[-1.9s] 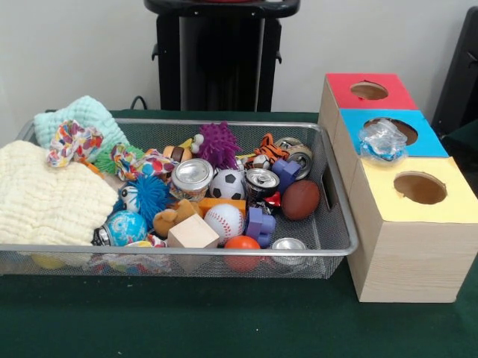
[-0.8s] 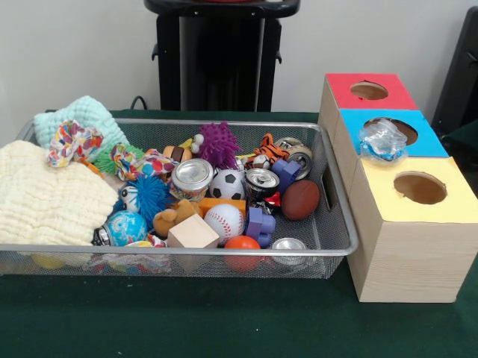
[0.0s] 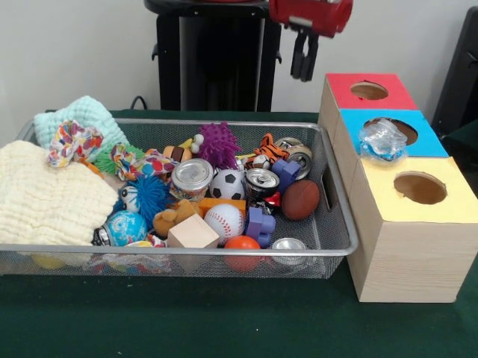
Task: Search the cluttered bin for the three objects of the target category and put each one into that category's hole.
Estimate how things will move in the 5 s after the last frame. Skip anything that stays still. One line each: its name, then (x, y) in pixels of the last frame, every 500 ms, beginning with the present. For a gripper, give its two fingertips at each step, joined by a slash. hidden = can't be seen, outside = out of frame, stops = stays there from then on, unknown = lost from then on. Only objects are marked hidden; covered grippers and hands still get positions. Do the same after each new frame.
gripper: (297, 72)/(297, 72) (284, 120)/(284, 120) (298, 136)/(298, 136) (328, 141)/(328, 141) (332, 140)/(332, 140) (332, 140)/(332, 140) (333, 136)/(333, 136) (338, 139)/(338, 139) (335, 150)/(335, 150) (318, 165)/(318, 165) (339, 189)/(339, 189)

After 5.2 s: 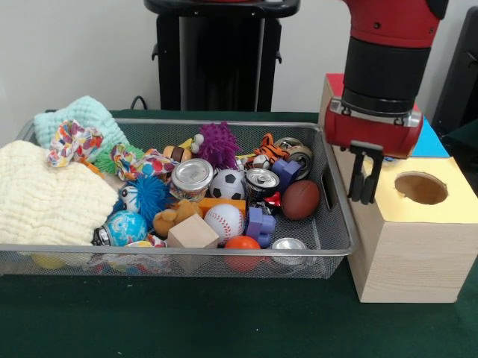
gripper: (354, 199)/(354, 199) (355, 204)/(355, 204) (357, 202)/(357, 202) (369, 191)/(369, 191) (389, 158)/(389, 158) (395, 143)/(395, 143) (384, 150)/(384, 150) (365, 164)/(365, 164) (361, 169)/(361, 169) (371, 169)/(371, 169) (387, 167)/(387, 167)

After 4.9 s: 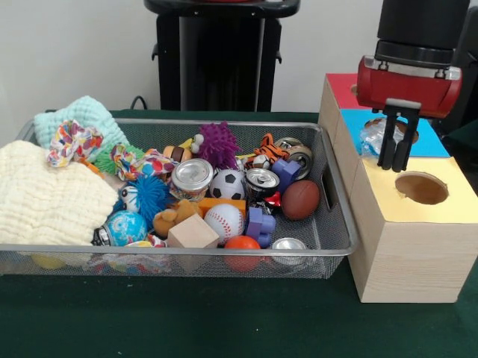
gripper: (384, 168)/(384, 168) (387, 167)/(387, 167) (370, 176)/(370, 176) (353, 189)/(353, 189) (349, 193)/(349, 193) (349, 189)/(349, 189) (350, 179)/(350, 179) (349, 179)/(349, 179) (348, 177)/(348, 177) (352, 162)/(352, 162) (381, 148)/(381, 148)

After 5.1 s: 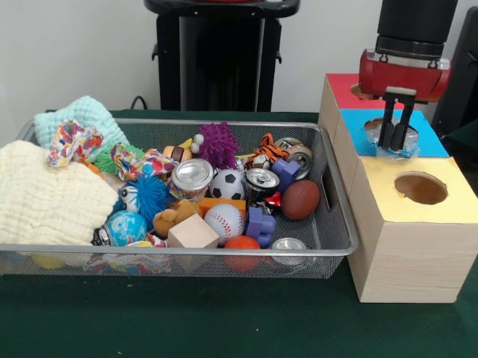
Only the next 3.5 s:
gripper: (384, 147)/(384, 147) (383, 149)/(383, 149) (380, 151)/(380, 151) (379, 152)/(379, 152) (376, 152)/(376, 152) (376, 152)/(376, 152) (376, 152)/(376, 152) (375, 135)/(375, 135)

